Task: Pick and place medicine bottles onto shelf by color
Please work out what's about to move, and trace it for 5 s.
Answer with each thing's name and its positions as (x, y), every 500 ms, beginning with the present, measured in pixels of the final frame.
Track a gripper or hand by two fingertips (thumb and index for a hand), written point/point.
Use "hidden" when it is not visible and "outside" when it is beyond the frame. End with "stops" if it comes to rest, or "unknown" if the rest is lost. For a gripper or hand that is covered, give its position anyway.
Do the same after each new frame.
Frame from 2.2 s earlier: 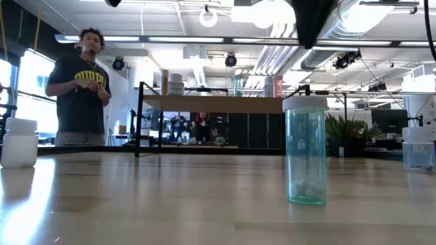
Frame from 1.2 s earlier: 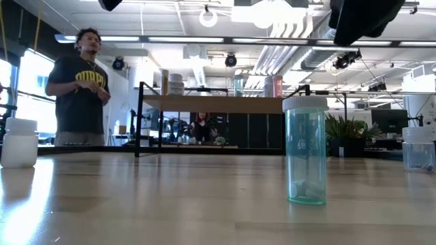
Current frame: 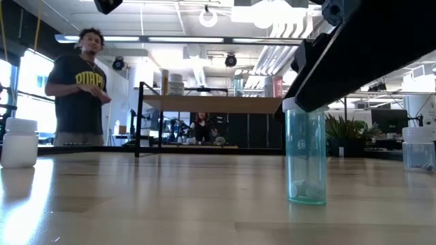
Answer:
teal pill bottle with white cap: (306, 150) (288, 146) (260, 124) (205, 42) (223, 23) (244, 39) (246, 53) (234, 80) (240, 86) stops
hand on the left: (97, 88)/(99, 95) (98, 88)/(100, 96) (99, 88)/(101, 96) (98, 86)/(101, 93) (100, 80)/(103, 85) (97, 64)/(100, 64) (88, 45)/(92, 43) (88, 46)/(91, 44) (92, 48)/(95, 45) stops
hand on the right: (104, 94)/(111, 99) (104, 94)/(111, 99) (104, 94)/(111, 99) (104, 94)/(111, 99) (108, 94)/(114, 98) (112, 94)/(118, 97) stops
robot's left gripper: outside outside outside outside (140, 1)/outside (148, 11)/outside (149, 20)/(155, 11) stops
robot's right gripper: (304, 108)/(284, 123) (289, 121)/(283, 129) (238, 91)/(242, 105) (200, 19)/(205, 33) (222, 13)/(226, 21) (244, 33)/(247, 38) (240, 46)/(243, 49) (228, 72)/(231, 74) (232, 82)/(235, 84) (235, 85)/(238, 86) (238, 87)/(241, 89)

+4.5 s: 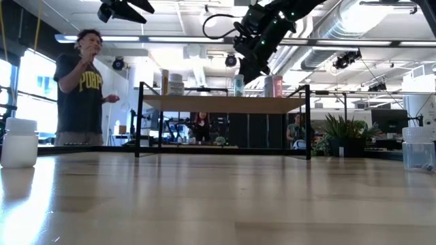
hand on the left: (92, 48)/(95, 46) (93, 48)/(96, 45) (94, 48)/(97, 45) (98, 51)/(101, 48) (100, 53)/(103, 51) (91, 51)/(94, 48) (71, 51)/(74, 49) (73, 73)/(77, 75) (88, 91)/(91, 97) (106, 98)/(108, 105) (108, 99)/(108, 106)
hand on the right: (113, 95)/(119, 99) (114, 94)/(120, 98) (116, 94)/(122, 97) (122, 98)/(128, 101) (124, 99)/(131, 102) (121, 95)/(127, 98) (104, 93)/(110, 96) (92, 94)/(92, 97) (95, 97)/(89, 100) (108, 101)/(109, 105) (108, 99)/(112, 105)
robot's left gripper: (147, 22)/(154, 13) (147, 22)/(155, 13) (147, 22)/(155, 13) (147, 23)/(154, 15) (140, 34)/(147, 21) (111, 43)/(111, 26) (79, 46)/(66, 24) (56, 80)/(36, 61) (48, 102)/(27, 89) (40, 123)/(17, 117) (38, 133)/(11, 131)
robot's right gripper: (235, 85)/(238, 86) (238, 87)/(241, 89) (238, 87)/(242, 89) (238, 81)/(243, 84) (239, 59)/(245, 63) (236, 35)/(243, 43) (241, 26)/(249, 37) (243, 15)/(252, 27) (245, 16)/(253, 27) (245, 17)/(253, 27) (247, 18)/(255, 29)

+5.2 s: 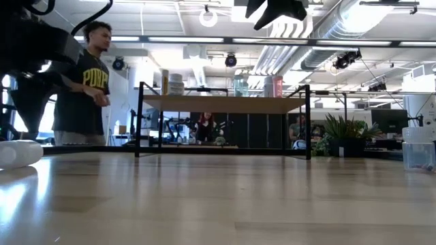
white plastic bottle: (18, 154) (18, 154) (18, 154) (19, 154) (19, 154) (16, 152) (58, 115) (134, 50) (180, 18) (204, 12) (206, 9)
hand on the left: (104, 97)/(104, 105) (104, 97)/(104, 105) (104, 97)/(104, 105) (115, 96)/(115, 104) (126, 96)/(127, 104) (126, 95)/(128, 103) outside (73, 93)/(74, 100) (74, 90)/(76, 97) (77, 85)/(78, 91) (78, 84)/(80, 91)
hand on the right: (106, 97)/(109, 103) (105, 97)/(108, 102) (105, 97)/(108, 102) (117, 97)/(119, 103) (130, 98)/(130, 104) (132, 99)/(130, 104) (115, 99)/(112, 103) (91, 98)/(87, 105) (84, 99)/(80, 107) (88, 101)/(85, 109) outside
robot's left gripper: (31, 132)/outside (21, 134)/outside (41, 105)/outside (44, 140)/outside (42, 163)/outside (25, 164)/outside (47, 136)/(17, 136) (145, 64)/(136, 57) (201, 15)/(201, 3) (210, 16)/(213, 6) (211, 12)/(215, 3)
robot's right gripper: (247, 19)/(256, 29) (247, 19)/(256, 29) (247, 19)/(255, 30) (246, 19)/(254, 29) (245, 18)/(254, 29) (245, 17)/(254, 28) outside/(248, 12) outside/(248, 7) outside/(228, 1) outside outside

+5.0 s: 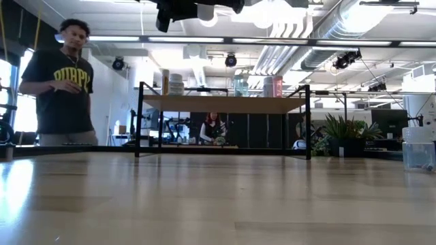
white plastic bottle: (206, 9) (205, 9) (205, 10) (208, 16) (212, 32) (200, 55) (197, 78) (199, 83) stops
hand on the left: (78, 84)/(80, 91) (78, 82)/(80, 87) (94, 77)/(97, 81) (114, 74)/(118, 78) (139, 76)/(143, 78) (168, 76)/(171, 79) (199, 76)/(202, 78) (242, 69)/(246, 71) (283, 58)/(286, 57) (317, 49)/(320, 46) (325, 48)/(327, 45)
hand on the right: outside (93, 123)/(93, 129) (106, 123)/(107, 129) (122, 126)/(122, 131) outside outside outside outside outside outside outside
robot's left gripper: (211, 12)/(215, 3) (210, 13)/(215, 5) (210, 15)/(216, 3) (191, 9)/outside (169, 3)/outside (162, 5)/outside (161, 7)/outside (161, 7)/outside (162, 6)/outside (162, 6)/outside (159, 10)/(162, 1)
robot's right gripper: outside outside outside/(203, 2) (204, 5)/(206, 13) (206, 23)/(212, 28) (193, 50)/(200, 54) (191, 71)/(198, 73) (193, 80)/(200, 81) (193, 81)/(201, 82) (192, 72)/(204, 74) (199, 53)/(212, 55)

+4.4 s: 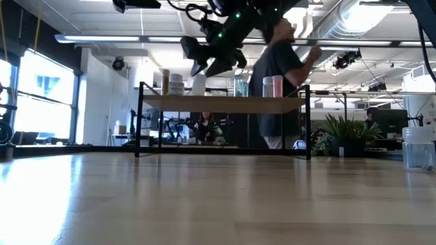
hand on the left: (315, 49)/(319, 46) (323, 49)/(326, 45) (331, 48)/(332, 44) (338, 51)/(339, 46) (342, 67)/(344, 63) (354, 77)/(357, 74) (367, 75)/(370, 72) (371, 72)/(375, 70) (363, 68)/(366, 65) (339, 77)/(339, 73) (330, 75)/(330, 71)
hand on the right: outside outside outside (383, 128)/(385, 134) (393, 126)/(395, 132) (401, 121)/(399, 126) (411, 115)/(408, 120) (408, 111)/(404, 117) (385, 112)/(380, 118) (359, 112)/(354, 117) (337, 112)/(332, 116)
robot's left gripper: (162, 6)/outside (160, 9)/(162, 1) (158, 9)/(160, 1) (158, 10)/(160, 1) (156, 13)/(160, 0) (152, 21)/(158, 4) (156, 21)/outside (155, 27)/(159, 1) (149, 27)/outside stops
robot's right gripper: (192, 74)/(204, 76) (195, 56)/(208, 59) (232, 62)/(244, 60) (277, 61)/(284, 55) (333, 54)/(341, 54) (369, 65)/(375, 66) (396, 76)/(401, 82) (411, 93)/(419, 102) (415, 110)/(426, 120) (412, 136)/(423, 141) (411, 143)/(416, 145)

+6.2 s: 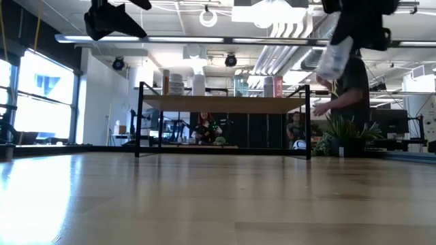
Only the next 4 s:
clear bottle with white cap: (335, 57) (301, 47) (268, 37) (246, 42) (233, 57) (221, 71) (225, 81) (224, 82) (222, 84)
hand on the right: (316, 106)/(313, 113) (331, 106)/(328, 113) (345, 105)/(342, 114) (346, 106)/(343, 114) (339, 107)/(336, 114) (332, 108)/(329, 114) (330, 108)/(328, 113) (333, 105)/(330, 111) (333, 103)/(330, 108)
robot's left gripper: (146, 35)/(149, 9) (151, 36)/(155, 16) (154, 36)/(155, 18) (148, 38)/(149, 24) (139, 46)/(139, 36) (136, 51)/(139, 43) stops
robot's right gripper: (333, 49)/(337, 59) (289, 25)/(293, 34) (258, 22)/(263, 28) (244, 29)/(249, 34) (227, 30)/(232, 34) (215, 61)/(220, 64) (223, 79)/(228, 81) (221, 77)/(226, 80) (219, 80)/(224, 83)

